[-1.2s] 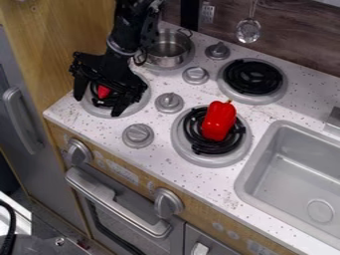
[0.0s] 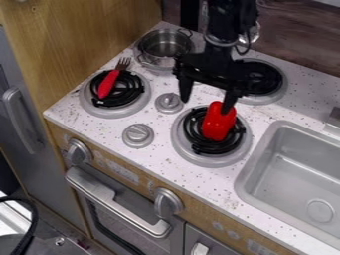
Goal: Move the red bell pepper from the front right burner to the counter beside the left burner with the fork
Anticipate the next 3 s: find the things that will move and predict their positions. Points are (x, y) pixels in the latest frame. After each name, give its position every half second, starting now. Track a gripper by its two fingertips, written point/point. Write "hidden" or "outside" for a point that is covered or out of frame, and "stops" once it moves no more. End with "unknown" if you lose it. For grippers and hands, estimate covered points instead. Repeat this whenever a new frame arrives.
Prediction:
red bell pepper: (219, 120) (218, 120) (202, 120) (178, 81) (151, 95) (142, 106) (145, 106)
black robot gripper: (184, 102)/(224, 113) (193, 115)/(230, 126) (183, 126)/(215, 136) (160, 90)/(190, 97) (132, 104)/(161, 112) (120, 115)/(152, 124) (121, 107)/(157, 114)

